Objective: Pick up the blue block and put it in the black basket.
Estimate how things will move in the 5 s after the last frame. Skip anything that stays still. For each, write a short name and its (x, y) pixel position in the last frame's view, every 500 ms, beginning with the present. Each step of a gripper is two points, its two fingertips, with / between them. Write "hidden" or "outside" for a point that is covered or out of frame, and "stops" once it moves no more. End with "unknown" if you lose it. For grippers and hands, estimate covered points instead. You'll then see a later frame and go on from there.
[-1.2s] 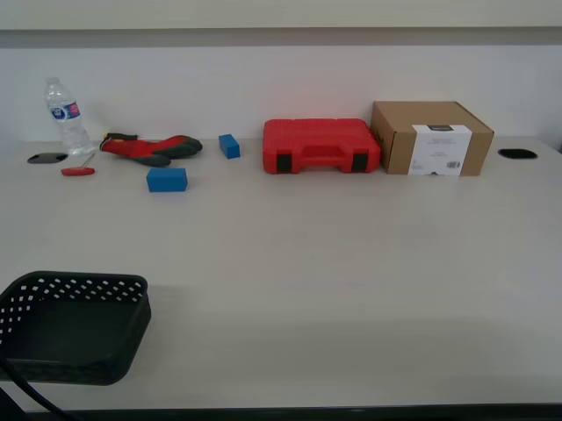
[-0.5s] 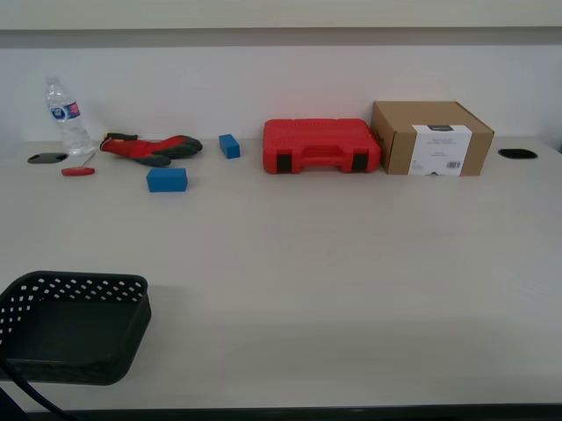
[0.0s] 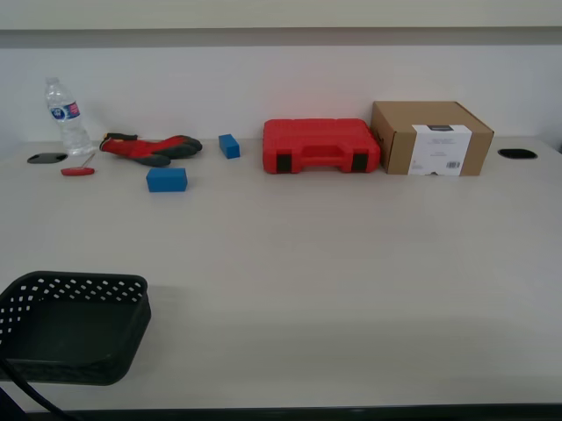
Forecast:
blue block: (167, 180) (167, 180) (167, 180) (167, 180) (167, 180) (167, 180) (166, 179) (165, 180) (151, 193) (122, 220) (94, 248)
robot's left gripper: outside (105, 68)/(105, 68) (134, 145)/(134, 145) (138, 154)/(140, 157) (146, 163)/(156, 185) (159, 148)/(165, 164) (170, 165)/(176, 183) (173, 185)/(176, 198) (147, 131)/(153, 140) (85, 160)/(103, 169) (80, 255)/(84, 273)

